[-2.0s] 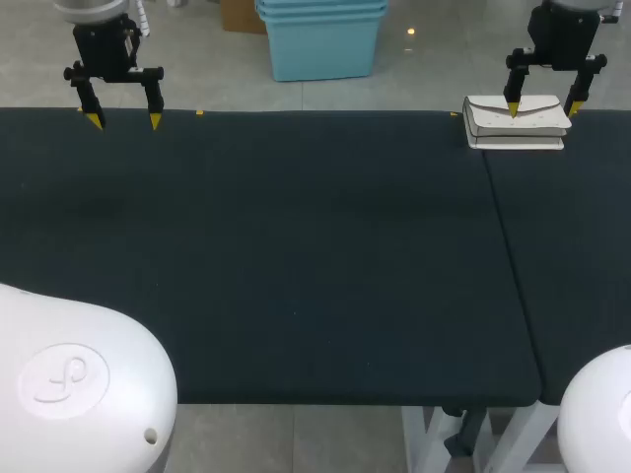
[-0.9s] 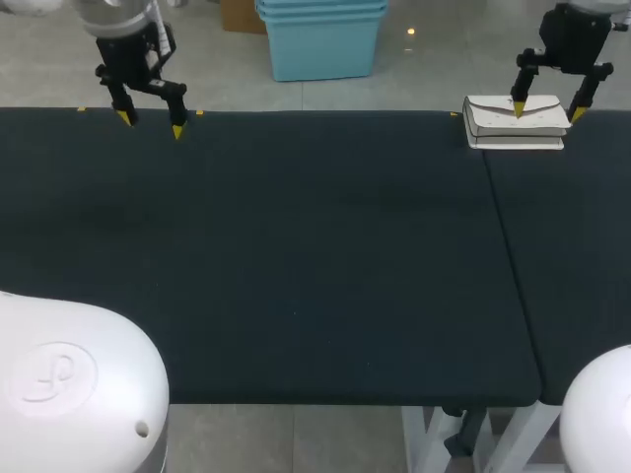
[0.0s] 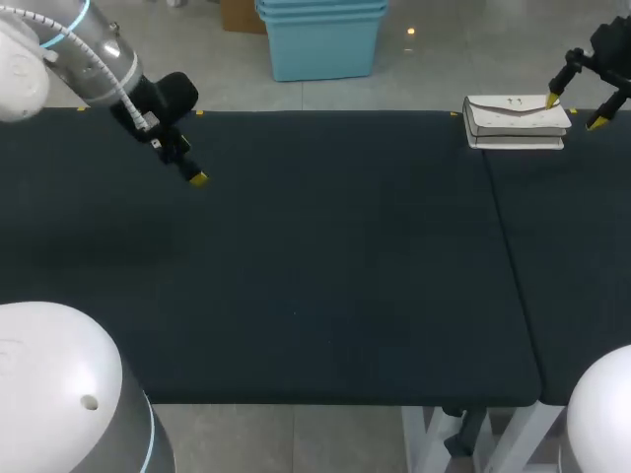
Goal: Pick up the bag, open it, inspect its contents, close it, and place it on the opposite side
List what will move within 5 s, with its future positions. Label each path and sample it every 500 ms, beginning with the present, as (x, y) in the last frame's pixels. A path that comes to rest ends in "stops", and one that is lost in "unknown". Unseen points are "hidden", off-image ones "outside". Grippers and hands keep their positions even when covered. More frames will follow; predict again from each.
white handbag: (517, 122) (517, 122) (517, 122) (517, 122) (517, 122) (517, 122) (515, 124) (504, 131) (485, 142) (467, 152) (443, 163)
robot's right gripper: (573, 114) (579, 109) (579, 112) (583, 112) (575, 114) (569, 116) (562, 120) (554, 129) (524, 140) (503, 151) (493, 155)

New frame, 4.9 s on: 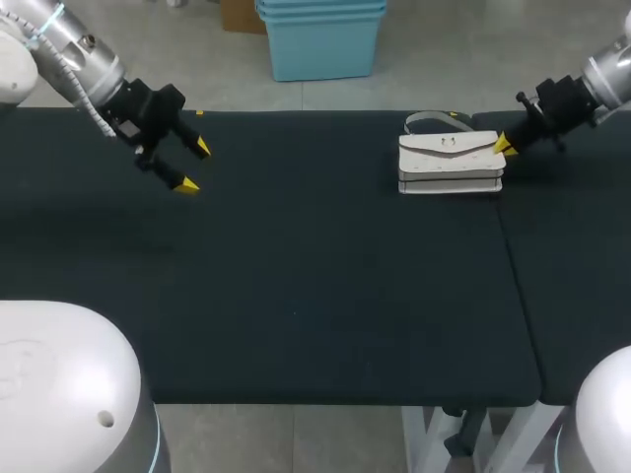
white handbag: (452, 161) (408, 174) (364, 188) (332, 197) stops
robot's left gripper: (197, 168) (197, 168) (197, 168) (197, 168) (197, 168) (197, 168) (212, 158) (210, 158) (219, 159) (224, 161) (229, 160)
robot's right gripper: (501, 152) (456, 176) (409, 188) (384, 196) (381, 193) (412, 174) (417, 162) (413, 158) (385, 151) (372, 168) (366, 188)

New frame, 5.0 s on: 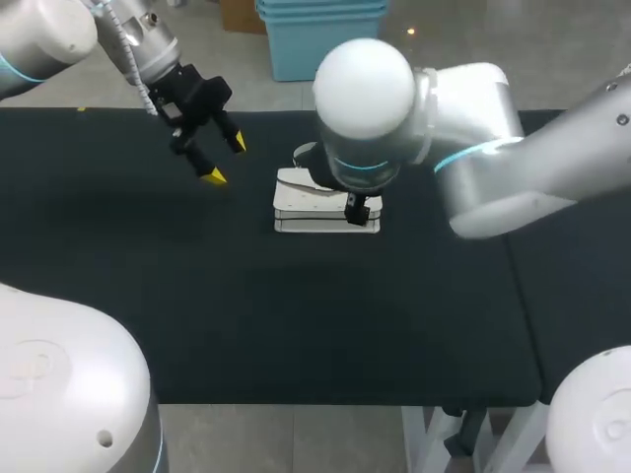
robot's left gripper: (229, 160) (240, 163) (247, 165) (251, 167) (253, 166) (270, 162) (285, 169) (296, 172) (303, 174) (308, 175) (305, 158)
robot's right gripper: (366, 188) (365, 202) (365, 206) (361, 206) (358, 206) stops

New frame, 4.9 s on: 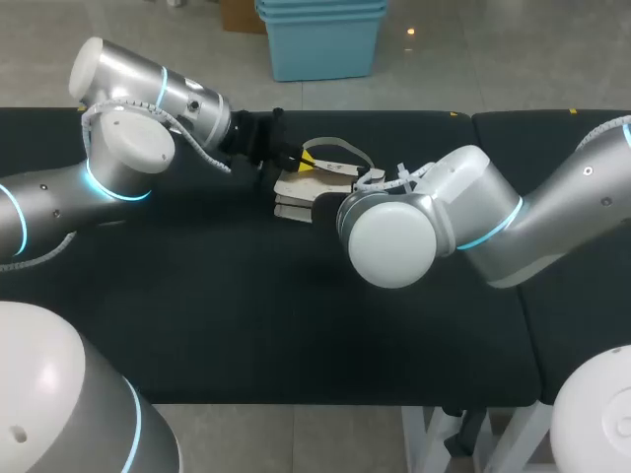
white handbag: (329, 192) (328, 193) (327, 194) (326, 194) (326, 194) (326, 190) (324, 182) (322, 173) (319, 168) stops
robot's left gripper: (308, 163) (301, 145) (300, 155) (307, 161) (314, 159) (318, 158) (316, 150) (316, 123) (310, 118) (308, 111) (306, 114)
robot's right gripper: (357, 204) (357, 206) (357, 206) (357, 206) (357, 206) (357, 206) (357, 197) (357, 178) (366, 151) (359, 133) (351, 131)

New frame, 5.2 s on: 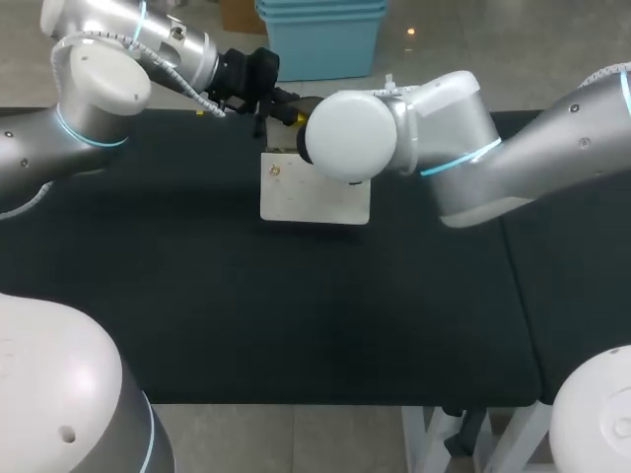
robot's left gripper: (306, 114) (300, 113) (302, 114) (303, 116) (302, 118) (300, 119) (301, 119) (301, 119) (301, 117) (297, 113) (295, 124)
robot's right gripper: (351, 136) (346, 146) (349, 164) (340, 158) (344, 168) (342, 169) (342, 170) (343, 170) (343, 159) (344, 137) (358, 141)

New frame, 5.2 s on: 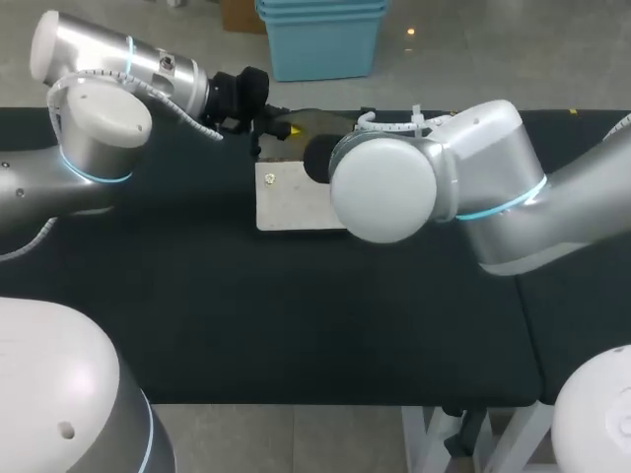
white handbag: (311, 176) (311, 187) (310, 193) (309, 193) (309, 194) stops
robot's left gripper: (297, 127) (303, 147) (304, 148) (301, 150) (305, 153) (308, 154) (305, 156) (302, 157) (301, 171) (292, 163) (294, 149)
robot's right gripper: (359, 152) (359, 182) (356, 189) (342, 219) (336, 236) (335, 228) (337, 225) stops

